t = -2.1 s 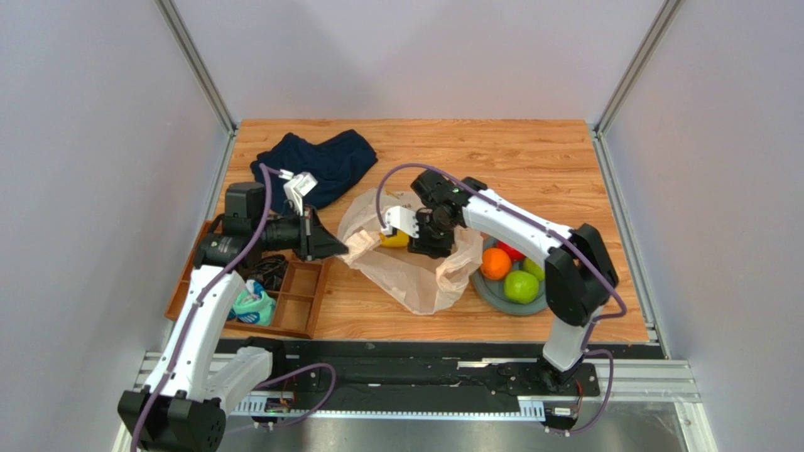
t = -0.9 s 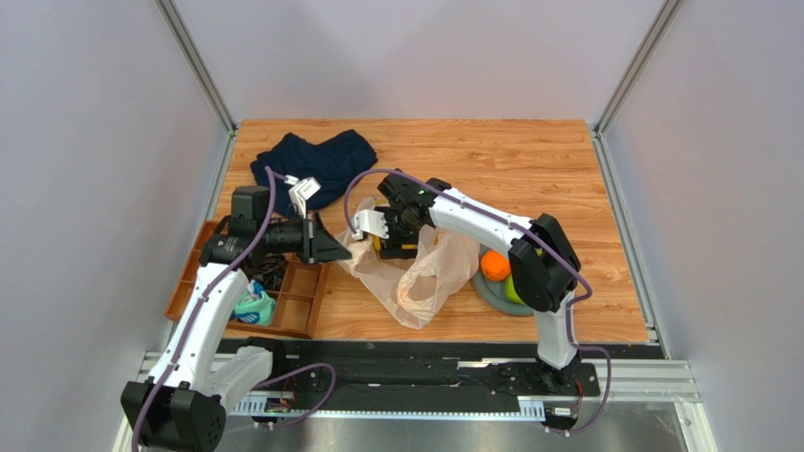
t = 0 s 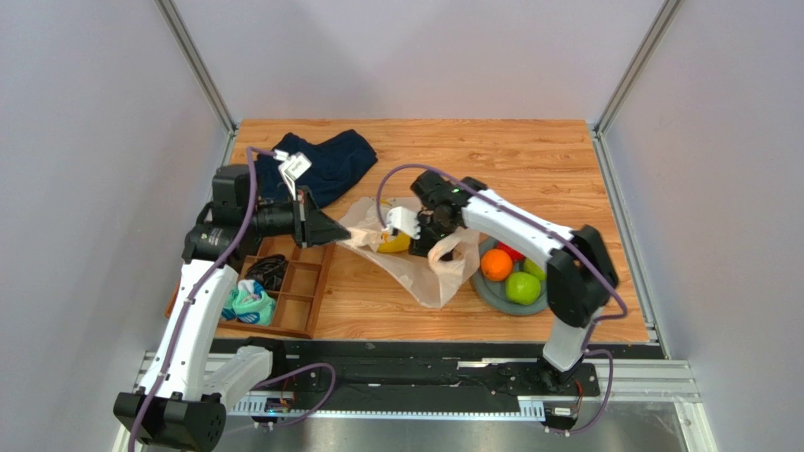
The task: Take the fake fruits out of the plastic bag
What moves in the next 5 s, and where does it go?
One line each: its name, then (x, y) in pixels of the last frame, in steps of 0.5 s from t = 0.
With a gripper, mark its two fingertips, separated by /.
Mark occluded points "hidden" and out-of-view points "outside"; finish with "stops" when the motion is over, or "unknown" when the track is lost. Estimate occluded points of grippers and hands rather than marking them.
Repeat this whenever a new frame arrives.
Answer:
translucent plastic bag: (412, 250) (410, 262) (401, 280) (399, 283) (397, 279) (397, 276) (398, 275) (398, 266) (393, 256) (387, 254) (386, 256)
yellow mango: (397, 244) (400, 266) (397, 280) (394, 276) (389, 270) (388, 267) (388, 256) (429, 234) (492, 245) (489, 274) (488, 275)
green grapes: hidden (374, 242) hidden hidden hidden (360, 263) (364, 260) (372, 250) (377, 239) stops
robot's left gripper: (350, 233)/(350, 233) (340, 246)/(340, 246) (335, 251)/(335, 251) (334, 250)/(334, 250) (334, 250)/(334, 250) (331, 250)/(331, 250) (336, 250)/(336, 250) (336, 217)/(336, 217) (322, 205)/(322, 205) (304, 206)/(304, 206) (306, 209)/(306, 209)
robot's right gripper: (437, 261)/(438, 243) (436, 266)/(438, 246) (407, 291)/(404, 265) (399, 291)/(397, 262) (396, 273)/(399, 245) (395, 268)/(398, 251) (399, 266)/(400, 248) (423, 231)/(427, 211) (499, 271)/(510, 260) (488, 285)/(499, 276) (487, 281)/(499, 272)

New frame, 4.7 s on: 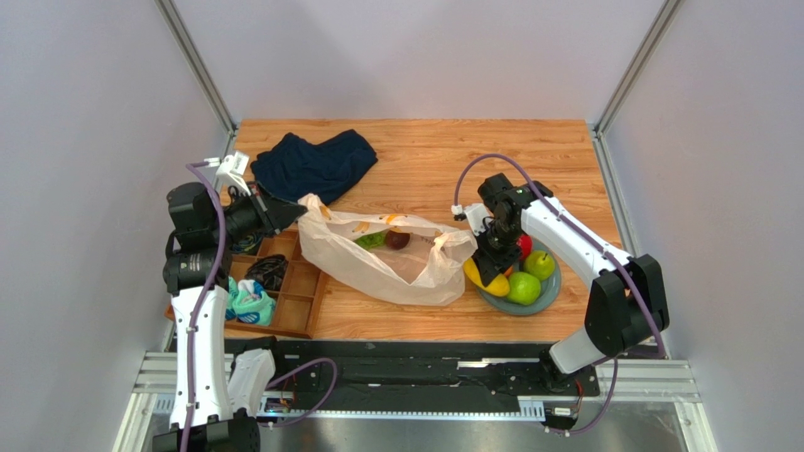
translucent plastic bag: (386, 255) (386, 256) (386, 259) (388, 263) (390, 268) (393, 276) (391, 275) (389, 267) (399, 268) (402, 276) (400, 281)
dark purple plum: (397, 239) (397, 239) (397, 239) (396, 239) (396, 240) hidden hidden hidden (400, 256) hidden hidden
green grapes: (371, 239) (371, 240) (369, 242) (366, 247) (362, 253) (357, 258) (357, 256) (357, 255) (362, 268) hidden hidden
robot's left gripper: (305, 207)/(305, 207) (306, 210)/(306, 210) (307, 211)/(307, 211) (309, 207)/(309, 207) (318, 232)/(318, 232) (320, 242)/(320, 242) (315, 256)/(315, 256) (317, 249)/(317, 249) (323, 259)/(323, 259) (326, 279)/(326, 279) (330, 273)/(330, 273)
robot's right gripper: (486, 284)/(498, 275) (487, 281)/(500, 272) (486, 284)/(504, 273) (484, 279)/(504, 267) (436, 216)/(448, 203) (406, 264)/(406, 256) (388, 266)/(390, 255) (396, 254)/(402, 228) (432, 255)/(443, 231) (422, 271)/(433, 247) (407, 274)/(424, 245)

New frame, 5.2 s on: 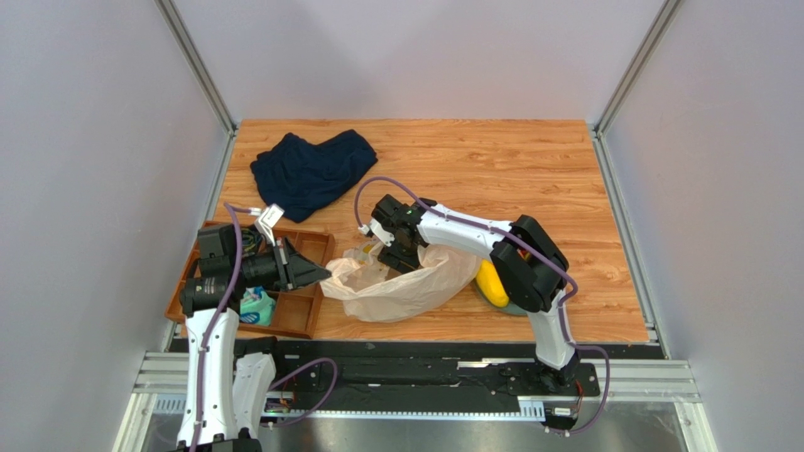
translucent plastic bag: (400, 281) (402, 275) (392, 236) (376, 199) (369, 207) (366, 235) (360, 247) (358, 183) (362, 142) (380, 182) (379, 216)
robot's left gripper: (331, 273)/(331, 273) (334, 265)/(334, 265) (328, 176)/(328, 176) (321, 90)/(321, 90) (334, 238)/(334, 238) (331, 246)/(331, 246) (318, 262)/(318, 262) (314, 125)/(314, 125) (332, 72)/(332, 72) (351, 249)/(351, 249) (349, 252)/(349, 252)
robot's right gripper: (414, 276)/(426, 254) (418, 256)/(418, 255) (425, 228)/(425, 228) (460, 125)/(460, 125) (433, 188)/(465, 166) (387, 215)/(403, 180) (432, 299)/(442, 266) (445, 151)/(474, 127) (465, 73)/(505, 54) (406, 124)/(436, 99) (414, 211)/(435, 174)

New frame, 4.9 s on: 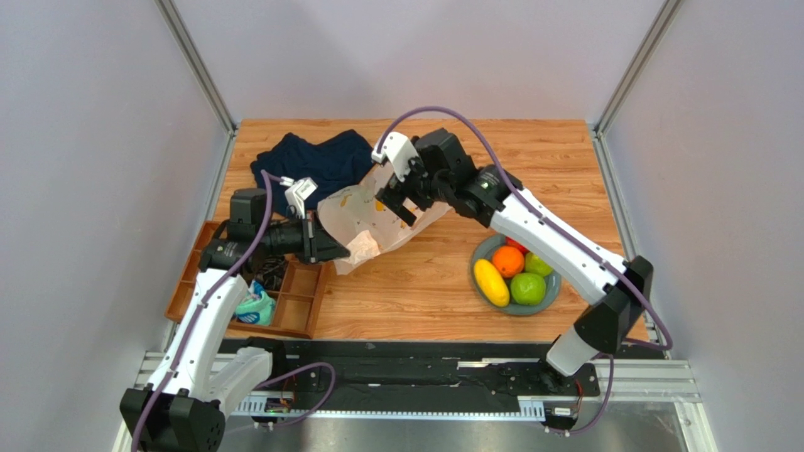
translucent plastic bag: (378, 216) (381, 215) (394, 189) (403, 161) (407, 230) (414, 242) (415, 246) (406, 239) (399, 255) (394, 268) (394, 261)
robot's left gripper: (349, 252)/(349, 252) (343, 248)/(343, 248) (342, 202)/(342, 202) (339, 60)/(339, 60) (345, 275)/(345, 275) (348, 259)/(348, 259) (342, 259)/(342, 259) (341, 265)/(341, 265) (334, 287)/(334, 287) (335, 264)/(335, 264) (331, 237)/(331, 237)
robot's right gripper: (395, 207)/(417, 172) (445, 208)/(462, 174) (456, 116)/(456, 115) (459, 69)/(459, 68) (470, 251)/(480, 233) (433, 225)/(447, 197) (435, 265)/(435, 265) (433, 223)/(433, 223) (454, 255)/(454, 255) (408, 246)/(408, 245) (400, 259)/(400, 258)

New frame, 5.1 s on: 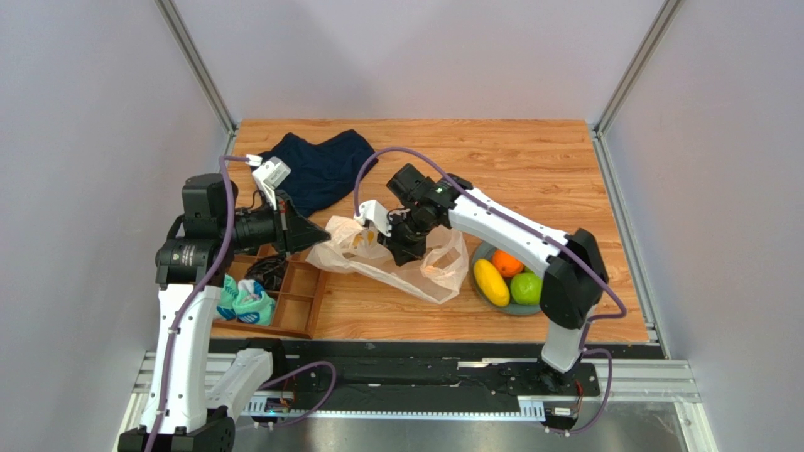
translucent plastic bag: (394, 259) (384, 247) (391, 274) (385, 276) (382, 270) (379, 279) (378, 304) (379, 307) (379, 297) (382, 276) (380, 265)
green grapes: hidden (371, 240) hidden (369, 262) (369, 262) (368, 261) hidden hidden hidden (372, 273) hidden
robot's left gripper: (330, 234)/(330, 234) (322, 267)/(322, 267) (328, 295)/(328, 295) (327, 292)/(327, 292) (327, 292)/(327, 292) (323, 289)/(323, 289) (326, 311)/(326, 311) (329, 322)/(329, 322) (329, 308)/(329, 308) (325, 254)/(325, 254) (324, 223)/(324, 223)
robot's right gripper: (399, 263)/(399, 263) (406, 216)/(407, 214) (418, 249)/(419, 248) (402, 253)/(407, 242) (402, 261)/(411, 243) (402, 259)/(415, 239) (412, 290)/(423, 268) (391, 291)/(409, 261) (398, 279)/(405, 261) (412, 248)/(420, 228) (393, 189)/(404, 167)

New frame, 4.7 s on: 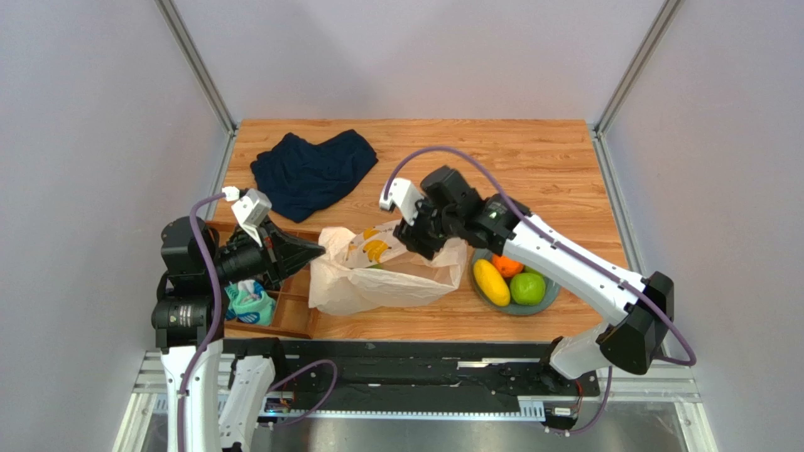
translucent plastic bag: (382, 271) (379, 262) (378, 257) (378, 259) (378, 260) (380, 267) (383, 275) (383, 274) (391, 200) (401, 198) (408, 254)
robot's left gripper: (324, 246)/(324, 246) (323, 215)/(323, 215) (321, 214)/(321, 214) (320, 215)/(320, 215) (320, 217)/(320, 217) (321, 217)/(321, 217) (326, 248)/(326, 248) (325, 254)/(325, 254) (330, 137)/(330, 137) (337, 214)/(337, 214) (342, 263)/(342, 263)
robot's right gripper: (410, 246)/(419, 226) (428, 198)/(440, 179) (509, 257)/(520, 239) (519, 269)/(526, 250) (514, 282)/(521, 258) (513, 288)/(522, 254) (448, 208)/(465, 170) (427, 276)/(438, 241) (435, 150)/(435, 150) (462, 239)/(463, 238) (436, 231)/(442, 219)

